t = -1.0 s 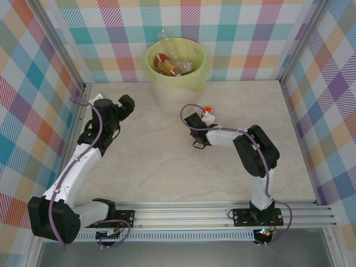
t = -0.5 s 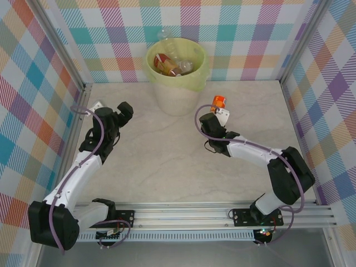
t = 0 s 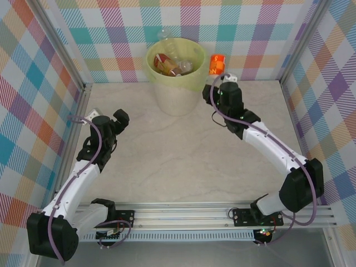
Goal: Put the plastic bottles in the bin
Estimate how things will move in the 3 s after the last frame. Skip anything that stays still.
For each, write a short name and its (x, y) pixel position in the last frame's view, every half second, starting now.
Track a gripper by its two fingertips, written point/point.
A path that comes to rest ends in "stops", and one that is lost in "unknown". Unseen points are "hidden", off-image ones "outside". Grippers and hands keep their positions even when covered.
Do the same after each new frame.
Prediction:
clear bottle with orange label: (215, 71) (194, 49) (180, 60) (178, 63) stops
robot's left gripper: (106, 126)/(120, 113) (101, 129)/(115, 115) (97, 133)/(111, 118) (92, 138)/(107, 123) (91, 142)/(108, 130) (111, 133)/(128, 130) (109, 134)/(128, 131)
robot's right gripper: (207, 87)/(215, 89) (187, 64)/(195, 65) (185, 58)/(202, 59) (210, 79)/(232, 80) (251, 131)/(272, 139) (245, 137)/(264, 142) (239, 128)/(257, 130)

